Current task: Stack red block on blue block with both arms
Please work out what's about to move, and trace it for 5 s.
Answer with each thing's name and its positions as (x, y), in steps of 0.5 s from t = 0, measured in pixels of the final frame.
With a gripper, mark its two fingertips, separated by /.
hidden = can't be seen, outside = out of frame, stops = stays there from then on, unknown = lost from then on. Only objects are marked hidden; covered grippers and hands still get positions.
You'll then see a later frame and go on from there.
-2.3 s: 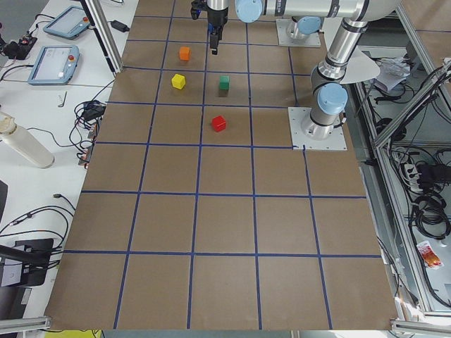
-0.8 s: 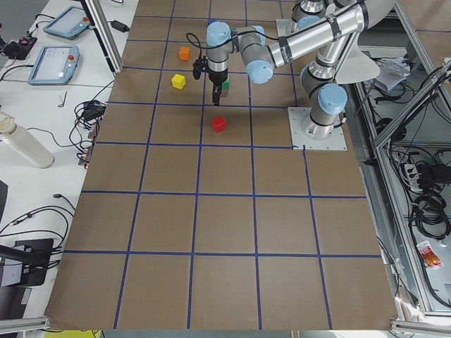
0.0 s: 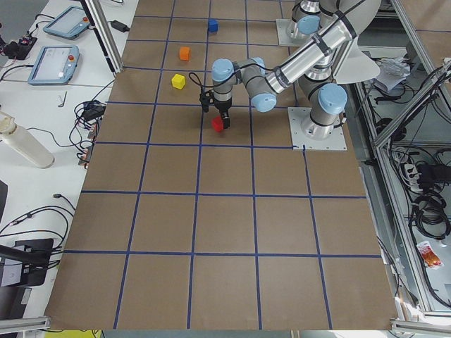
red block: (218, 124) (219, 125) (219, 125) (217, 112) (213, 87) (209, 61) (211, 58) (213, 61) stops
robot's left gripper: (226, 128)/(222, 114) (223, 132)/(219, 118) (222, 131)/(217, 120) (215, 125)/(214, 117) (203, 86)/(204, 79) (206, 63)/(207, 56) (210, 61)/(211, 54) (212, 64)/(214, 58) (207, 60)/(210, 49) (195, 66)/(197, 54) (195, 71)/(195, 57)
robot's right gripper: outside outside outside outside outside outside outside outside outside (219, 21)/(219, 12) (216, 41)/(217, 32)

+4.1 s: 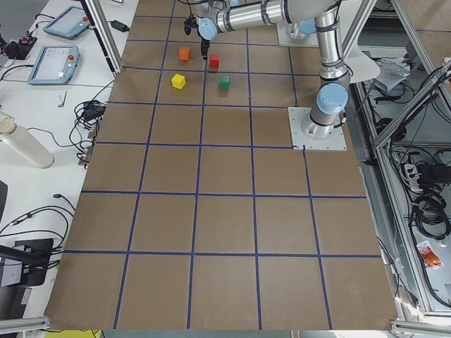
red block: (214, 61) (214, 61) (214, 61) (214, 61) (214, 61) (214, 45) (214, 27) (214, 11) (215, 9) (214, 14) (213, 17)
robot's left gripper: (205, 61)/(207, 49) (194, 68)/(195, 55) (196, 71)/(195, 57) (201, 69)/(200, 55) stops
robot's right gripper: outside (219, 27)/(219, 18) (216, 45)/(217, 36) (214, 58)/(216, 49) (214, 65)/(216, 56) (215, 57)/(215, 51) (212, 32)/(211, 26) (215, 11)/(212, 5) (217, 11)/(214, 7) (214, 16)/(212, 12) (213, 18)/(211, 14)

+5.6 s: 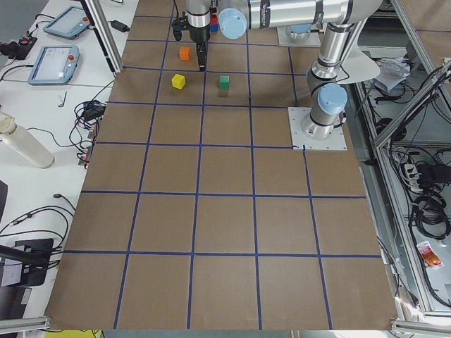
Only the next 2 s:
robot's left gripper: (203, 71)/(202, 57) (202, 71)/(201, 57) (202, 71)/(201, 57) (203, 66)/(202, 52) (205, 61)/(205, 47)
robot's right gripper: (213, 19)/(211, 14) (214, 17)/(211, 10) (212, 1)/outside outside outside

